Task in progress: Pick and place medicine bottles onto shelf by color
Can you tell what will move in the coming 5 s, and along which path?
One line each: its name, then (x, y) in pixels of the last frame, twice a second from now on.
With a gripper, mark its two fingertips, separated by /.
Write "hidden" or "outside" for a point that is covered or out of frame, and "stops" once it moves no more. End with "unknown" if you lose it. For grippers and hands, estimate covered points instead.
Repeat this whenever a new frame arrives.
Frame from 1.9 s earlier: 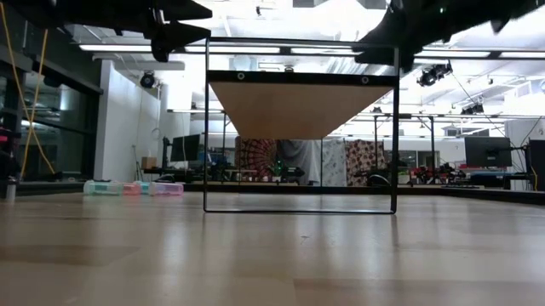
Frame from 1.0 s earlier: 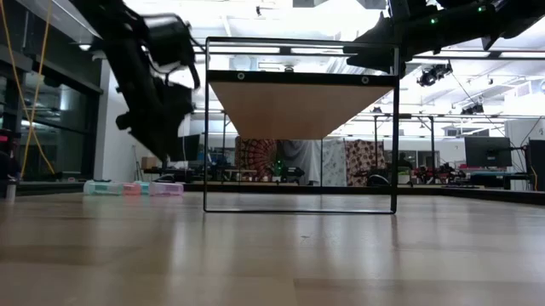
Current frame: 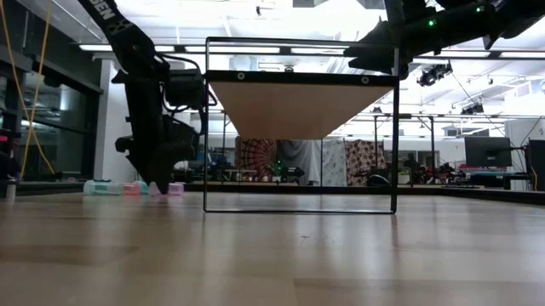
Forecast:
purple translucent pill case: (166, 189) (166, 187) (171, 166) (180, 131) (227, 64) (274, 60) (288, 59) (293, 57) (295, 56) (295, 56) (294, 48)
robot's left gripper: (154, 188)/(164, 192) (156, 188)/(161, 190) (158, 176)/(163, 178) (172, 132)/(176, 132) (216, 62)/(218, 58) (273, 68)/(274, 66) (277, 68)/(278, 67) (286, 63)/(286, 62) (286, 63)/(286, 62) (286, 63)/(286, 62) (285, 57)/(286, 54)
robot's right gripper: (344, 55)/(349, 64) (344, 55)/(349, 64) (344, 55)/(349, 64) (344, 53)/(348, 63) (338, 29)/(337, 42) (305, 45)/(305, 54) (303, 52)/(303, 60) (303, 46)/(302, 55) stops

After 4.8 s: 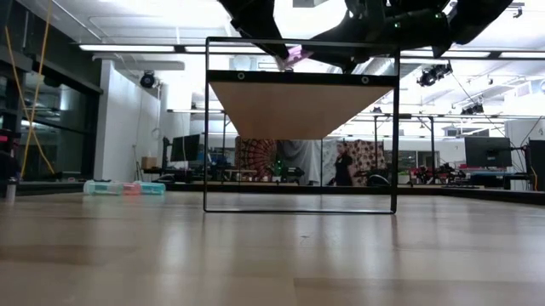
purple translucent pill case: (295, 56) (292, 36) (290, 16) hidden hidden hidden hidden hidden hidden hidden hidden
robot's left gripper: (286, 61)/(286, 59) (270, 36)/(273, 30) (259, 28)/(264, 14) outside outside outside outside outside outside outside (247, 34)/(251, 29)
robot's right gripper: (303, 48)/(302, 52) (307, 56)/(307, 59) (302, 18)/(302, 22) outside outside outside outside outside outside outside (306, 52)/(308, 54)

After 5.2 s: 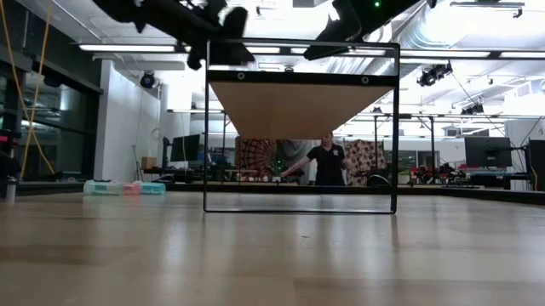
robot's left gripper: (248, 64)/(254, 61) (254, 106)/(260, 105) (256, 107)/(262, 106) (254, 106)/(261, 106) (250, 92)/(263, 89) (228, 37)/(234, 23) (201, 10)/outside (199, 5)/outside (199, 3)/outside (199, 1)/outside outside
robot's right gripper: (306, 57)/(309, 58) (306, 58)/(309, 59) (306, 58)/(309, 59) (306, 57)/(309, 59) (306, 57)/(309, 59) (320, 76)/(322, 77) (325, 71)/(326, 74) (434, 64)/(436, 75) outside outside outside

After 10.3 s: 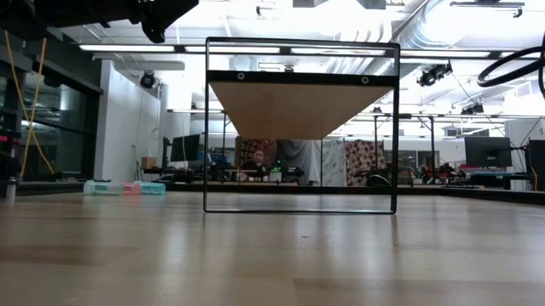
robot's left gripper: outside outside outside outside (199, 6)/outside (201, 18)/outside (200, 14)/outside (200, 13)/outside (200, 14)/outside (201, 19)/outside (201, 25)/(196, 1)
robot's right gripper: outside outside outside (354, 31)/(358, 35) (325, 91)/(329, 91) (320, 98)/(323, 98) (321, 98)/(324, 99) (316, 104)/(319, 104) (312, 104)/(316, 105) (316, 77)/(320, 79) (330, 22)/(333, 29)

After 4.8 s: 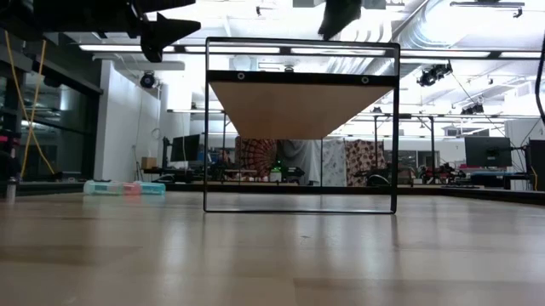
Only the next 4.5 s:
robot's left gripper: (201, 25)/(196, 1) (201, 23)/outside (199, 43)/(199, 23) (136, 124)/(150, 124) (85, 161)/(91, 171) (99, 176)/(100, 185) (97, 180)/(96, 186) (95, 182)/(94, 188) (88, 186)/(82, 194) (92, 192)/(87, 195)
robot's right gripper: (324, 35)/(328, 40) (360, 47)/(362, 53) (358, 41)/(360, 53) (358, 46)/(361, 57) stops

